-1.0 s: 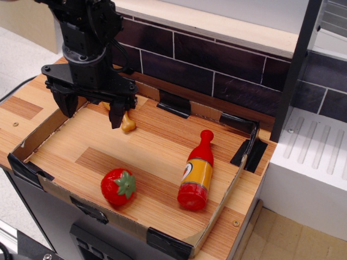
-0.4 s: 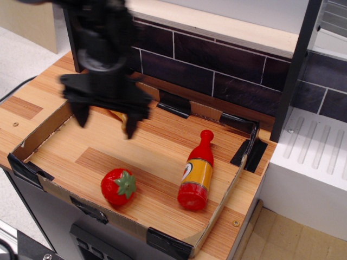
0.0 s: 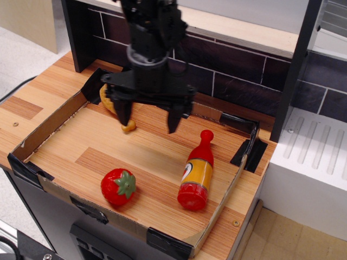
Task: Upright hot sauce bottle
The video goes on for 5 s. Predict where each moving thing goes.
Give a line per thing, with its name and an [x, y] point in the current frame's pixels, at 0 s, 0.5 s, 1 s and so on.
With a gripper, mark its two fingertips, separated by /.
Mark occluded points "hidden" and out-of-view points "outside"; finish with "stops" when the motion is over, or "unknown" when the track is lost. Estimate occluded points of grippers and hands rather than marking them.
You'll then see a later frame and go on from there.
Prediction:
red hot sauce bottle with yellow label: [198, 173] [197, 173] [196, 173] [199, 173] [187, 168] [161, 130] [160, 103] [172, 101] [181, 106] [182, 113] [187, 116]
black robot gripper: [124, 125]/[172, 133] [153, 139]/[199, 146] [177, 153]/[222, 160] [193, 152]/[219, 159] [186, 145]/[207, 151] [160, 102]/[181, 107] [155, 67]/[174, 71] [167, 61]/[184, 65] [174, 66]/[191, 68] [168, 66]/[200, 69] [165, 61]/[206, 67]

